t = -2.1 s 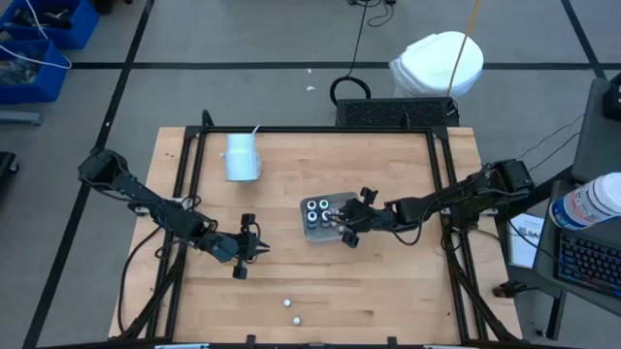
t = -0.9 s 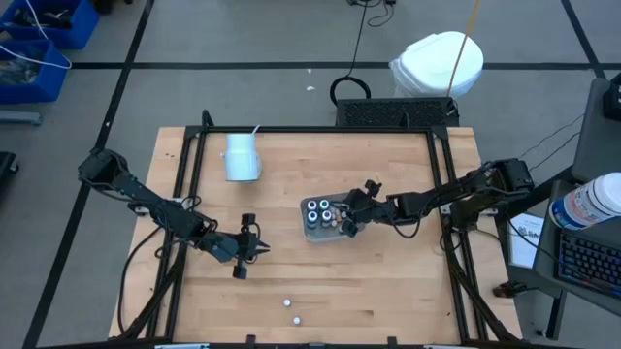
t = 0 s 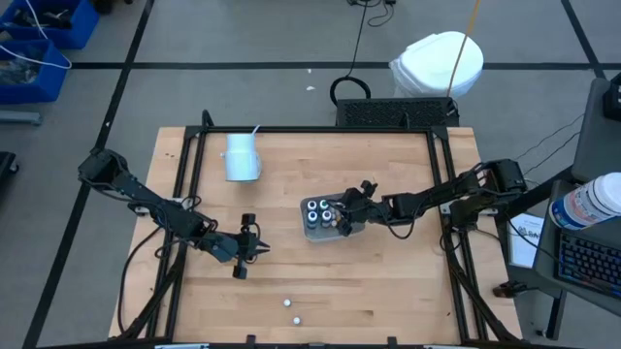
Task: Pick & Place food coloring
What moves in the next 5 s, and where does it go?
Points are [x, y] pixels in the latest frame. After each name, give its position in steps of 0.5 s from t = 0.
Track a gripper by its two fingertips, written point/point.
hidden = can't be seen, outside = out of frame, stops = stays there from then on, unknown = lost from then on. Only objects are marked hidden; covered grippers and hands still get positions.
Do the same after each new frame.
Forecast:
robot's left gripper: [272, 248]/[271, 251] [272, 248]/[271, 251] [272, 248]/[271, 251] [272, 248]/[271, 251] [272, 248]/[271, 251] [272, 248]/[271, 251] [276, 243]/[276, 246] [278, 237]/[278, 240] [279, 231]/[280, 233] [286, 267]/[286, 270] [305, 295]/[305, 298]
robot's right gripper: [340, 207]/[342, 204] [342, 208]/[344, 205] [344, 208]/[346, 205] [342, 209]/[343, 206] [340, 211]/[342, 206] [340, 207]/[342, 201] [352, 207]/[352, 203] [370, 211]/[370, 211] [376, 216]/[376, 216] stops

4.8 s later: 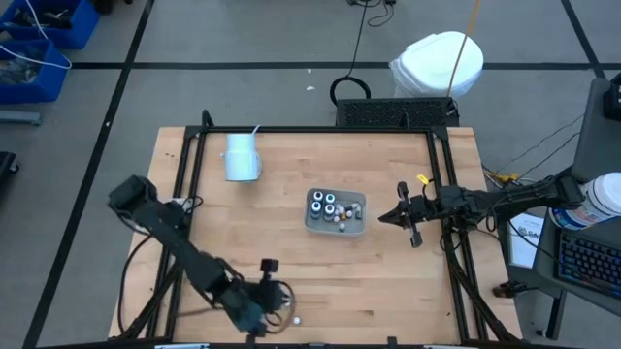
robot's left gripper: [291, 297]/[291, 300] [315, 299]/[314, 303] [301, 295]/[295, 311] [291, 295]/[284, 313] [291, 297]/[286, 312] [290, 300]/[286, 310] [295, 304]/[293, 309] [337, 270]/[334, 275] [357, 204]/[356, 208] [359, 207]/[357, 212] [356, 199]/[355, 204]

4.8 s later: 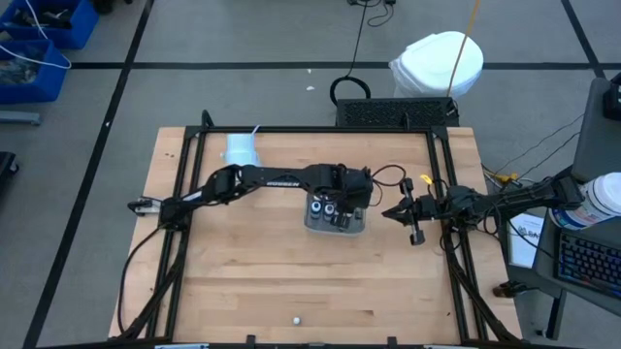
robot's left gripper: [356, 201]/[355, 206] [355, 200]/[354, 204] [356, 199]/[355, 204] [354, 201]/[353, 208] [352, 184]/[351, 193] [299, 248]/[299, 249] [304, 315]/[304, 316] [307, 314]/[303, 330] stops

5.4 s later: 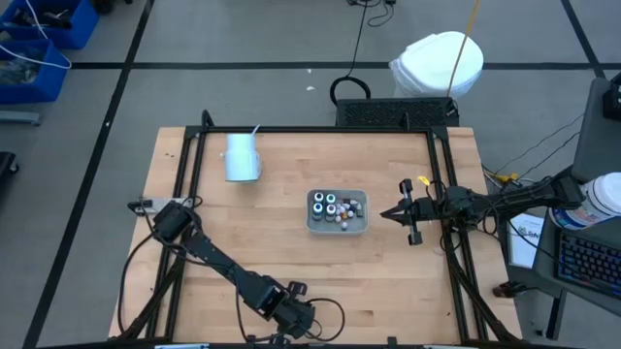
robot's left gripper: [303, 321]/[301, 328] [308, 315]/[307, 318] [356, 252]/[354, 255] [361, 200]/[361, 203] [360, 203]/[360, 206] [357, 201]/[356, 208] [335, 182]/[332, 198] [259, 191]/[259, 192] [246, 206]/[246, 206] [241, 204]/[241, 205] [241, 208]/[241, 208]
robot's right gripper: [381, 214]/[381, 214] [380, 214]/[380, 214] [381, 214]/[381, 214] [380, 214]/[380, 214] [380, 207]/[380, 207] [380, 208]/[380, 208] [379, 209]/[379, 209] [380, 208]/[380, 208] [379, 208]/[379, 208] [383, 205]/[383, 205] [391, 205]/[391, 205]

